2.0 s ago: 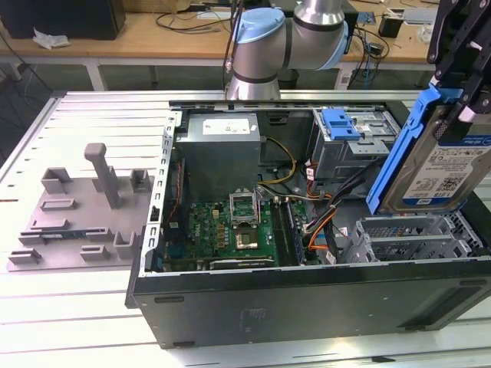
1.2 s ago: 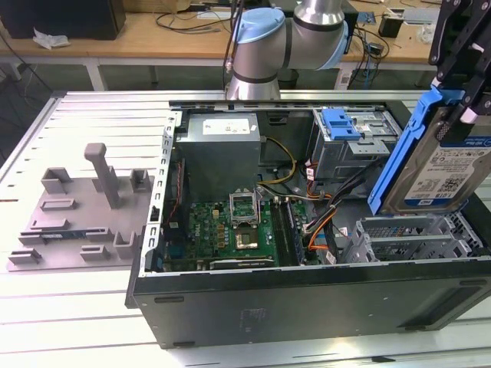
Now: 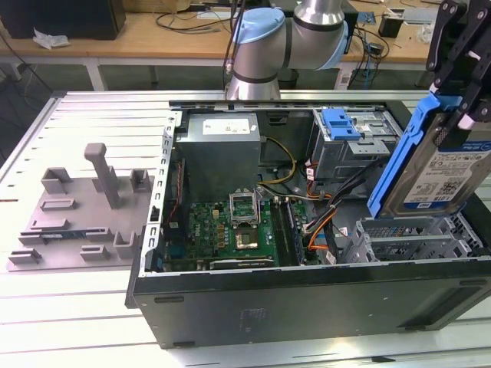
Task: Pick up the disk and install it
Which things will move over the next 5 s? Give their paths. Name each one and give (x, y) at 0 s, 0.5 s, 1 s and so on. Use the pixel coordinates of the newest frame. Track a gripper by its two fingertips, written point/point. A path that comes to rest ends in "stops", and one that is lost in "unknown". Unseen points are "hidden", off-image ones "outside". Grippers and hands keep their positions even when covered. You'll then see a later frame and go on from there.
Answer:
hard drive in blue caddy: (440, 158) (440, 159) (439, 161) (439, 162) (437, 166) (436, 169) (434, 173) (433, 176) (432, 179) (431, 181) (430, 183)
gripper: (430, 125)/(444, 142) (429, 127)/(444, 144) (428, 128)/(443, 145) (427, 130)/(442, 147) (427, 131)/(442, 148) (427, 133)/(441, 151) (424, 141)/(438, 158) (422, 145)/(435, 162) (421, 147)/(434, 165) (420, 149)/(434, 166) (420, 151)/(433, 168)

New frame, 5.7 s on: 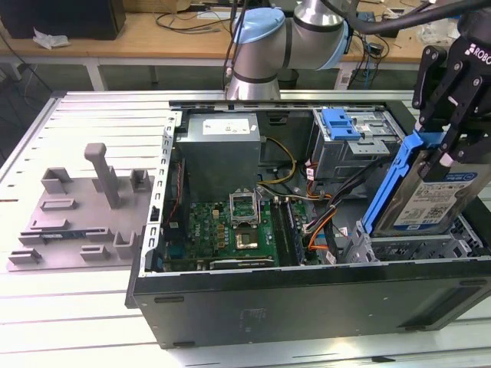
hard drive in blue caddy: (429, 186) (427, 190) (426, 193) (424, 196) (422, 199) (420, 203) (419, 206) (416, 211) (410, 222) (403, 233) (397, 244)
gripper: (417, 156)/(429, 174) (415, 160)/(427, 178) (413, 164)/(425, 182) (411, 168)/(422, 185) (409, 171)/(421, 189) (407, 176)/(418, 194) (405, 180)/(416, 198) (404, 182)/(416, 203) (403, 179)/(419, 207) stops

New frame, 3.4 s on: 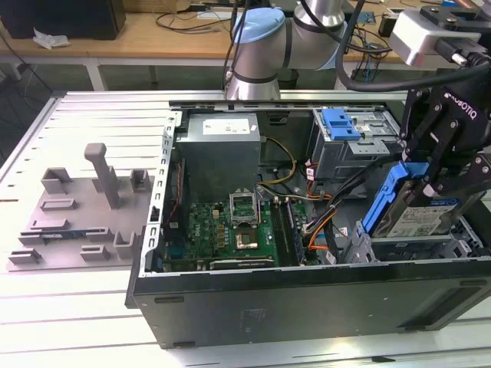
hard drive in blue caddy: (417, 209) (411, 220) (405, 231) (398, 242) (394, 248) stops
gripper: (404, 183)/(415, 201) (403, 179)/(419, 207) (403, 180)/(419, 207) (403, 180)/(419, 207) (403, 179)/(419, 207) (400, 175)/(416, 201) (394, 166)/(410, 190) (389, 158)/(404, 180) (388, 155)/(404, 174) (398, 153)/(416, 169) (410, 153)/(429, 168)

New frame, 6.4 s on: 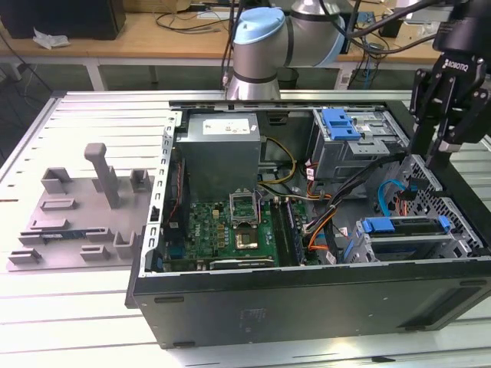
gripper: (419, 154)/(435, 168) (418, 152)/(433, 165) (418, 154)/(432, 167) (425, 158)/(439, 170) (427, 161)/(443, 172) (424, 165)/(437, 175) (421, 168)/(433, 178) (417, 166)/(429, 174) (414, 169)/(426, 178) (414, 172)/(421, 177) (415, 172)/(422, 177)

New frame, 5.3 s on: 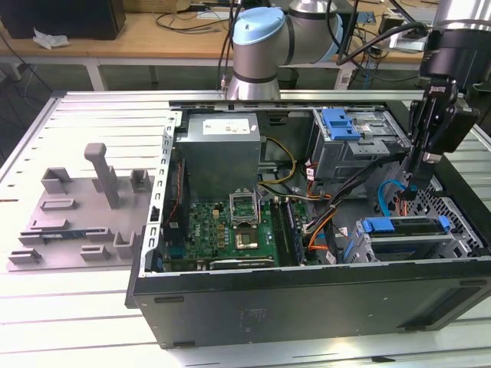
gripper: (415, 172)/(422, 177) (416, 171)/(424, 177) (419, 174)/(426, 179) (418, 175)/(426, 180) (417, 177)/(424, 183) (417, 179)/(421, 182) stops

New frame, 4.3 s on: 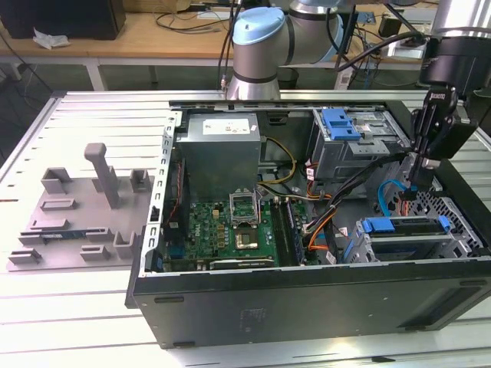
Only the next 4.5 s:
gripper: (419, 181)/(421, 183) (418, 182)/(420, 183) (417, 183)/(419, 185) (418, 186)/(420, 187) (420, 186)/(421, 187) (421, 187)/(423, 188) (422, 188)/(423, 190) stops

